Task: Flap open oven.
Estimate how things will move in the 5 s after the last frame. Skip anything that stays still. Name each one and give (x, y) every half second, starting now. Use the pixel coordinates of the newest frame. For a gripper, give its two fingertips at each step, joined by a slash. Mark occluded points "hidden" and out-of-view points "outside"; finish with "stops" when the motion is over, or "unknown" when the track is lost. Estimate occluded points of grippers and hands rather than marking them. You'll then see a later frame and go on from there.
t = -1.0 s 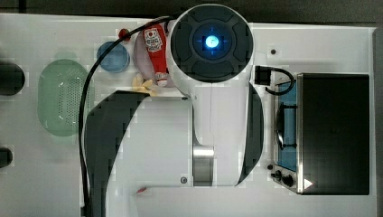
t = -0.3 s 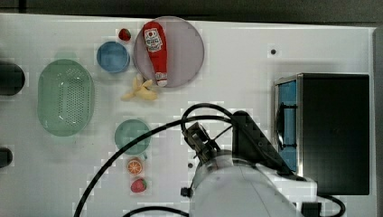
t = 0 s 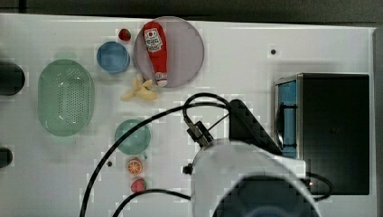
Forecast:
blue oven door with black handle: (287, 126) (287, 126) (287, 126) (287, 126) (287, 126) (287, 126) (287, 126) (287, 126) (273, 125) (259, 124) (253, 123)
gripper: (221, 160)/(208, 143) (226, 160)/(217, 148) (258, 150)/(247, 142) (302, 144)/(291, 140) (313, 135)/(302, 133) (304, 131)/(294, 130) (298, 132)/(288, 131) (293, 130)/(282, 130) (270, 126)/(261, 127) (244, 124)/(236, 126) (231, 131)/(224, 131)

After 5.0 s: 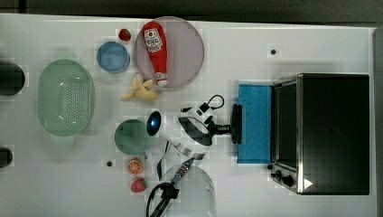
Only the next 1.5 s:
gripper: (231, 132)/(224, 132) (222, 129)/(215, 126) (209, 108)/(202, 101) (210, 121)/(202, 112)

